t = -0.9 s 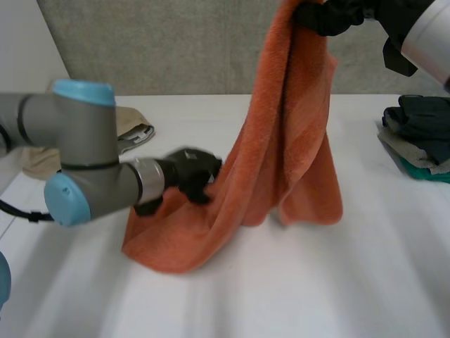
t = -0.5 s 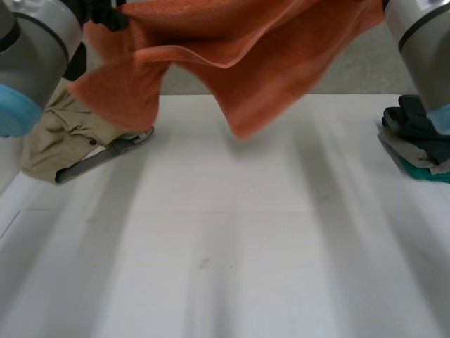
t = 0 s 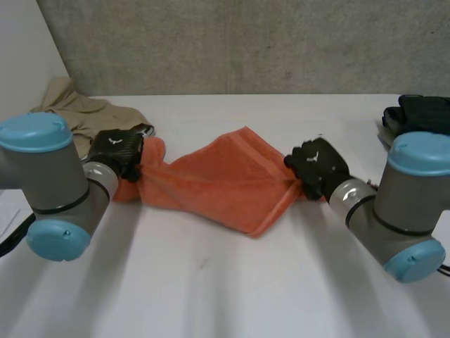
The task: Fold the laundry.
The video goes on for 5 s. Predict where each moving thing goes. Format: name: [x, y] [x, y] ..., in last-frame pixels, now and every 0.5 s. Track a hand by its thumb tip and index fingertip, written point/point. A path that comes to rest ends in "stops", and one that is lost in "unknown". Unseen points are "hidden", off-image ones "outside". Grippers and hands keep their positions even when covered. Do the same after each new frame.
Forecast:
orange towel: [221, 180] [219, 193] [217, 205] [224, 207] [231, 202] [233, 171] [232, 146] [244, 40] [234, 116] [230, 162] [231, 163]
left robot hand: [134, 176]/[141, 163] [139, 157]/[147, 126] [144, 138]/[154, 88] [128, 207]/[143, 152] [124, 248]/[139, 208] [89, 149]/[101, 118] [82, 116]/[95, 90] outside outside [103, 185]/[111, 170] [96, 173]/[102, 160]
right robot hand: [310, 194]/[290, 166] [309, 187]/[291, 157] [308, 181]/[292, 148] [310, 165]/[292, 130] [316, 148]/[300, 113] [371, 111]/[350, 75] [373, 129]/[346, 97] outside outside [342, 192]/[326, 161] [344, 212]/[334, 179]

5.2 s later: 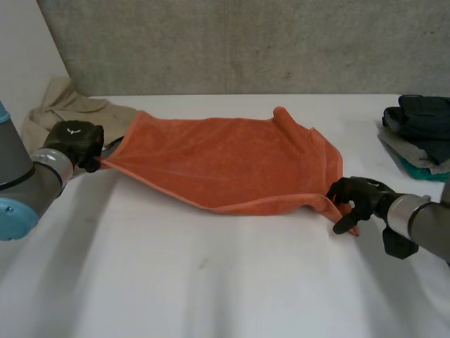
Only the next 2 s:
orange towel: [231, 163] [238, 192] [243, 204] [243, 4] [254, 137]
left robot hand: [93, 167]/[98, 155] [76, 236]/[95, 218] [91, 176]/[104, 161] outside [102, 203]/[115, 187]
right robot hand: [337, 230]/[330, 198] [416, 234]/[388, 209] [406, 184]/[384, 163] outside [436, 201]/[414, 180]

